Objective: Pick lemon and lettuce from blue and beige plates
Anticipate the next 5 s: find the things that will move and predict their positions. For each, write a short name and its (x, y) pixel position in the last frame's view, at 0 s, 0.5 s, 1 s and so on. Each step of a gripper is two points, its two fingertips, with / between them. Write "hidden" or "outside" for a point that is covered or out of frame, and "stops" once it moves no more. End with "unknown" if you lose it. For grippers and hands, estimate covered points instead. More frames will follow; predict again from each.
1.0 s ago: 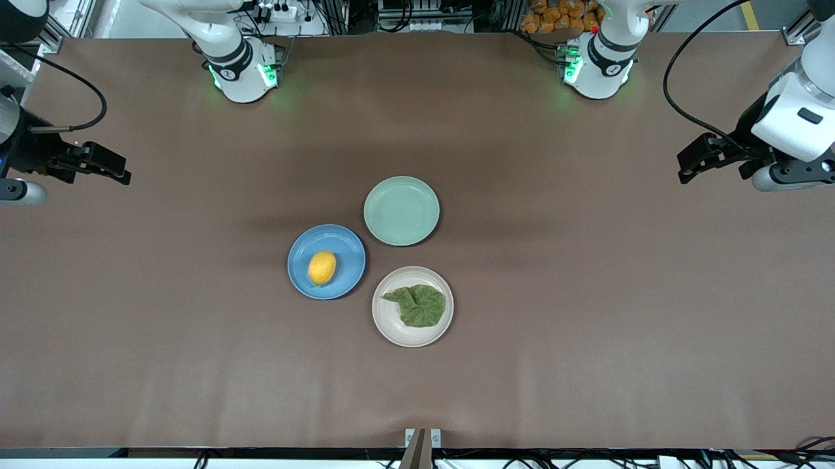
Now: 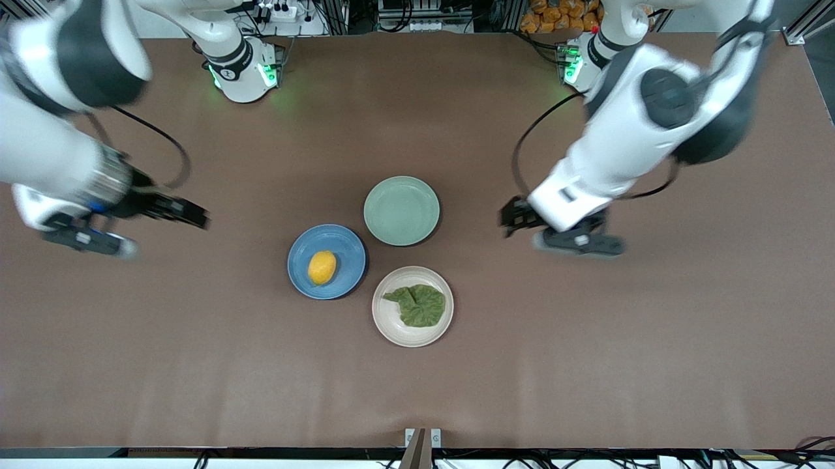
yellow lemon: (322, 268) (322, 268) (322, 268) (322, 268) (322, 268) (315, 271) (246, 261) (228, 257) (222, 255) stops
green lettuce leaf: (417, 305) (417, 305) (417, 305) (414, 306) (422, 306) (491, 304) (582, 298) (596, 309) (590, 323) (587, 331) (587, 331)
robot's left gripper: (508, 234)/(555, 240) (403, 268)/(440, 283) (396, 286)/(427, 303) (400, 294)/(421, 305) (418, 299)/(419, 299) (492, 295)/(493, 295) (599, 292)/(600, 292) (600, 306)/(622, 306) (628, 289)/(677, 288) (672, 228)/(730, 225) (701, 190)/(764, 185)
robot's right gripper: (159, 214)/(203, 223) (277, 256)/(311, 271) (303, 257)/(336, 270) (308, 257)/(339, 268) (316, 258)/(342, 268) (311, 261)/(332, 269) (240, 250)/(264, 256) (204, 254)/(227, 256) (211, 250)/(233, 252) (206, 249)/(236, 251) (148, 247)/(189, 249)

